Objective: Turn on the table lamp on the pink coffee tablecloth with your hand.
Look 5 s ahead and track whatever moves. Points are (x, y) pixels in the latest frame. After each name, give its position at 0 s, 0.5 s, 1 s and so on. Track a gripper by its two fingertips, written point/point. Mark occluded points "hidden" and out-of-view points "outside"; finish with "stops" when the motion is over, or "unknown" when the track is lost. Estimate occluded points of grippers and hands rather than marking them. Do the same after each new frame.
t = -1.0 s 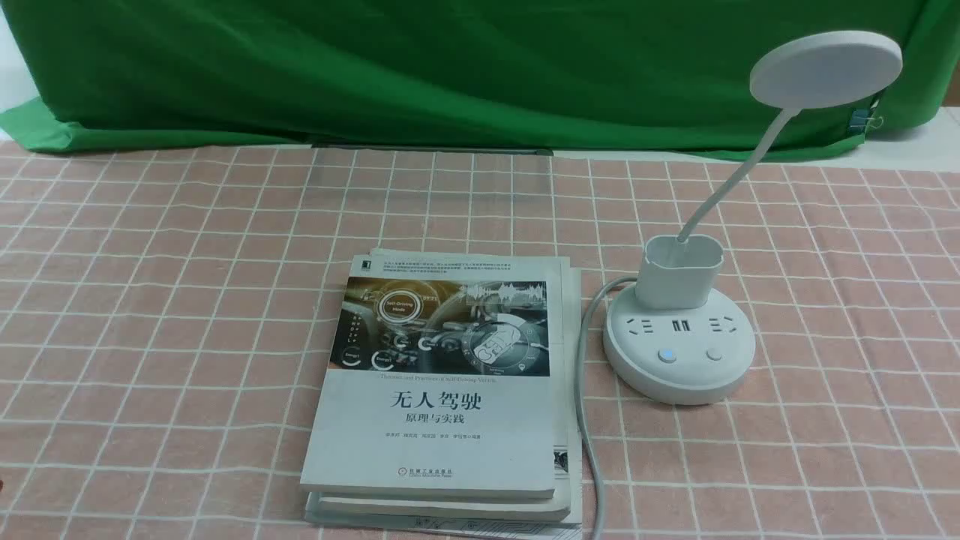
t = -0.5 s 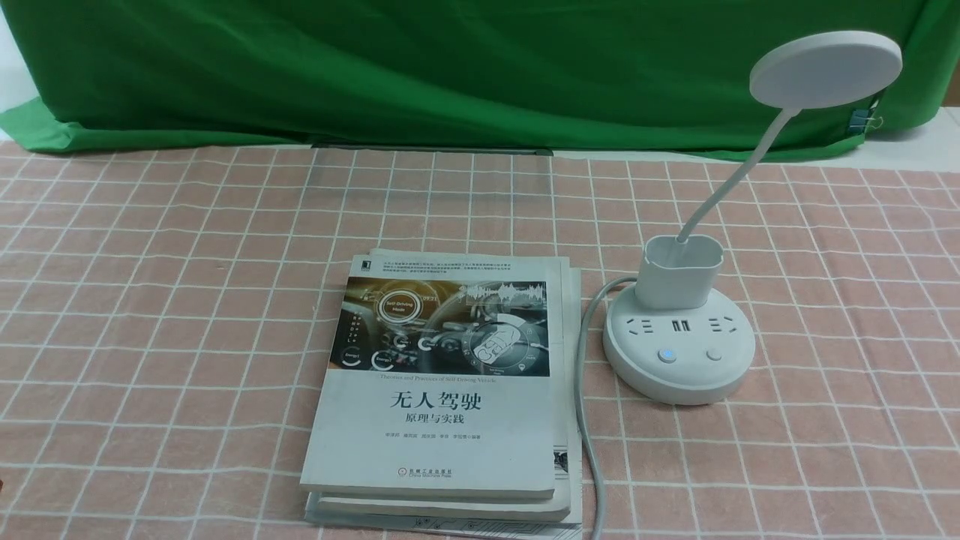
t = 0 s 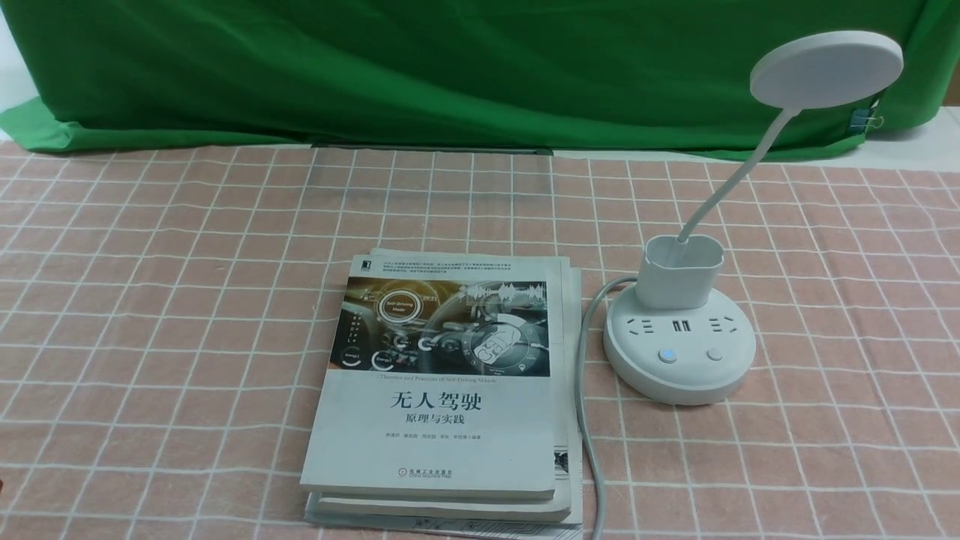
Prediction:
robot's right gripper: outside outside outside outside outside outside (784, 361)/(787, 360) (709, 342)/(712, 341) (716, 348)/(719, 348) stops

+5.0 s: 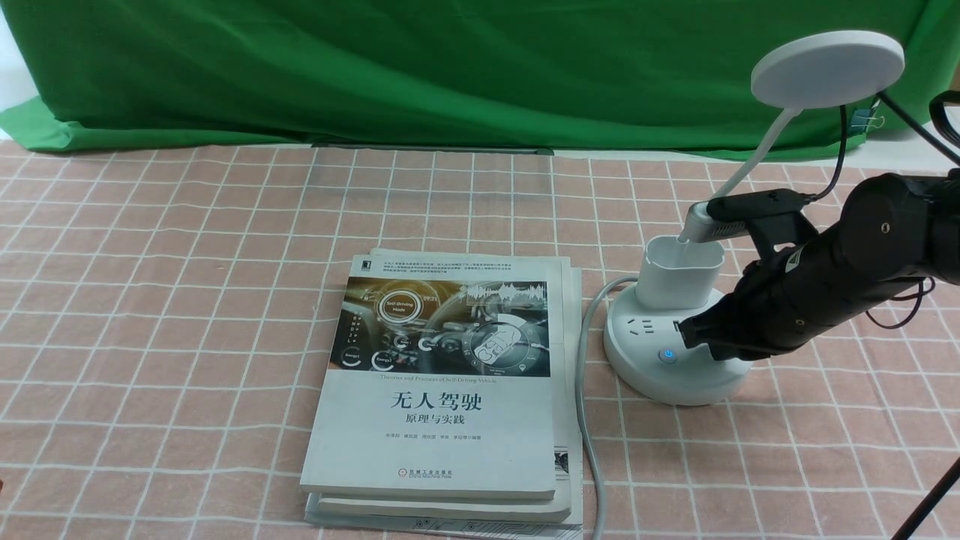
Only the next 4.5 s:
robot's right gripper: (714, 348)/(717, 348) (713, 350)/(717, 349) (711, 350)/(714, 349) (738, 286)/(741, 285) (848, 335)/(852, 335) (880, 364)/(888, 363) outside outside outside outside

